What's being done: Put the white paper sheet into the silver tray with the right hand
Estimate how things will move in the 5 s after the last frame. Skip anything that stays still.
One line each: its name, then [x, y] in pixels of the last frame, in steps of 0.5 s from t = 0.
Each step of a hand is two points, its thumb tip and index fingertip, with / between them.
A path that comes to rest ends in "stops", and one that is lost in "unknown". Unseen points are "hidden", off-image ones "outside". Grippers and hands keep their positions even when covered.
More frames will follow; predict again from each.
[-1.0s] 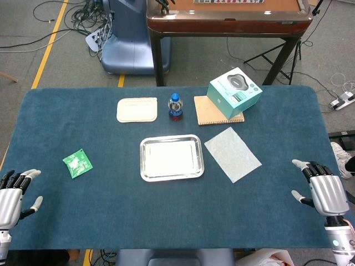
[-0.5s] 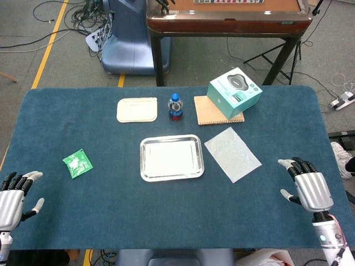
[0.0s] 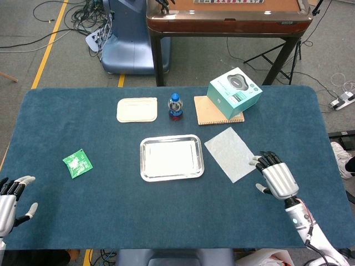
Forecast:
white paper sheet: [232, 155] [232, 155] [232, 155] [232, 154] [231, 152] [229, 147] [227, 145] [215, 144] [179, 150] [166, 155] [166, 159]
left robot hand: [36, 203]/[34, 178] [33, 206]/[31, 180] [32, 207]/[30, 181] [31, 208]/[28, 182] [31, 208]/[28, 182] [31, 208]/[29, 182] [33, 207]/[30, 181] [34, 206]/[32, 181] [31, 208]/[28, 183] [27, 210]/[23, 186] [32, 210]/[29, 185]
right robot hand: [257, 185]/[250, 163] [247, 182]/[240, 165] [240, 179]/[233, 164] [240, 178]/[233, 164] [239, 175]/[233, 163] [235, 168]/[232, 163] [231, 159]/[230, 156] [216, 141]/[215, 138] [181, 133]/[179, 130] [167, 149]/[164, 145] [181, 167]/[177, 163]

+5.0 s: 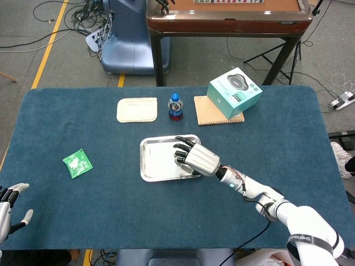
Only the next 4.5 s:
left robot hand: [32, 210]/[29, 185] [35, 210]/[32, 185] [35, 209]/[33, 185] [37, 209]/[34, 185] [39, 210]/[37, 185] [39, 211]/[37, 186] [39, 211]/[37, 186] [38, 211]/[36, 186] [35, 209]/[32, 184] [32, 205]/[29, 181]
right robot hand: [181, 167]/[177, 163] [190, 162]/[187, 159] [198, 160]/[181, 144] [203, 157]/[186, 140] [209, 162]/[191, 153] [208, 171]/[195, 165] [203, 174]/[192, 168] [202, 175]/[190, 168] [209, 166]/[197, 157] [222, 153]/[209, 142]

